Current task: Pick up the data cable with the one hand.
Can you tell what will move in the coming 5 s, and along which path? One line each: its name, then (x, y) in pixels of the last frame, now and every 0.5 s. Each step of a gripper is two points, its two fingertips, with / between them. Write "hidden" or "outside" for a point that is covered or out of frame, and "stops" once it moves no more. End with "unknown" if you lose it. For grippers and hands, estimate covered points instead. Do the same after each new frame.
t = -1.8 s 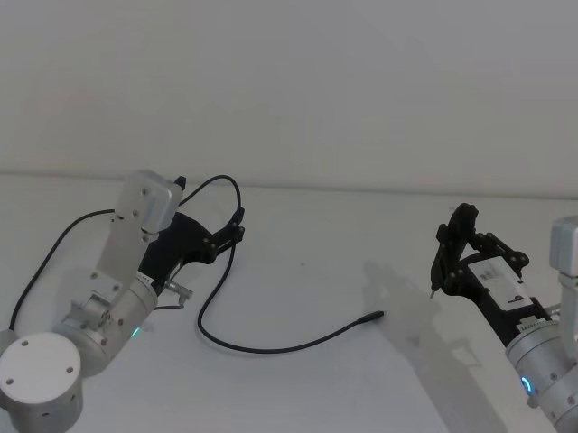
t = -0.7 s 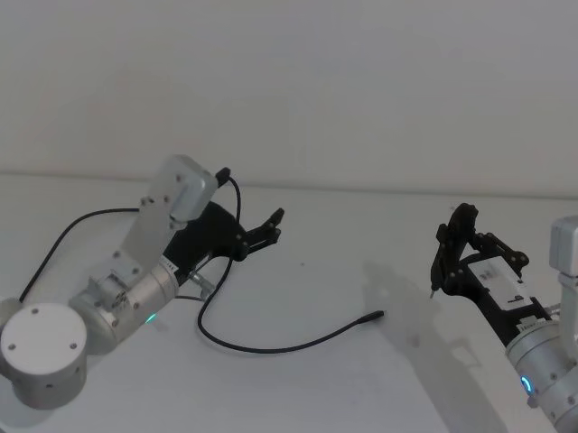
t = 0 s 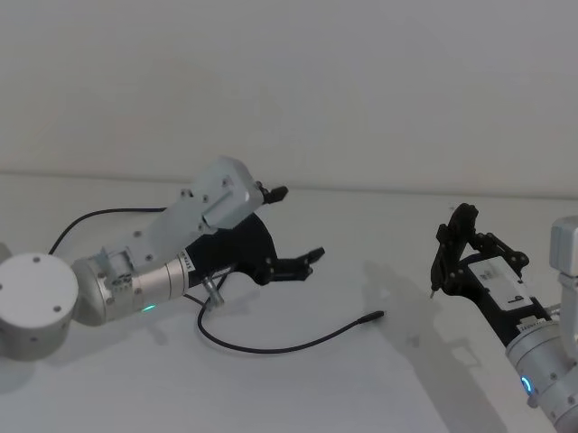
black data cable: (201, 265) (201, 265) (201, 265) (201, 265) (201, 265) (201, 265) (200, 264) (199, 260) (198, 256) (200, 252) (203, 249)
black electric test pen: (452, 246) (452, 246) (452, 246) (452, 246) (452, 246) (452, 246) (452, 246) (452, 246) (452, 246) (455, 241) (458, 234)
robot's left gripper: (286, 192)/(319, 252) (305, 217)/(321, 286) (301, 244)/(309, 313) (301, 263)/(309, 329) (309, 276)/(318, 340) (313, 283)/(321, 345) (313, 286)/(322, 347) (315, 298)/(322, 336) (316, 312)/(318, 322) (316, 315)/(316, 319) (325, 298)/(326, 303)
robot's right gripper: (444, 224)/(461, 221) (444, 224)/(461, 221) (444, 224)/(461, 221) (444, 224)/(461, 221) (444, 224)/(461, 221) (444, 224)/(461, 221) (444, 224)/(461, 221) (444, 224)/(461, 221) (444, 224)/(461, 221) (444, 224)/(461, 221) (450, 215)/(467, 211)

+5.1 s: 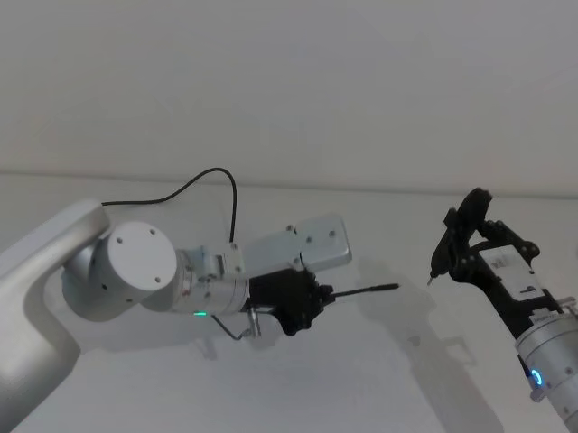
black data cable: (204, 248) (211, 241) stops
black electric test pen: (459, 233) (470, 207) (482, 196) (481, 201) (478, 202) (471, 201) (468, 204) (472, 205) stops
robot's left gripper: (329, 291)/(330, 296) (336, 273)/(337, 278) (338, 268)/(340, 273) stops
robot's right gripper: (453, 209)/(470, 206) (468, 180)/(484, 180) (483, 168)/(498, 168) (484, 178)/(500, 179) (478, 175)/(493, 176) (470, 172)/(486, 173) (465, 178)/(481, 177) (469, 178)/(485, 177) stops

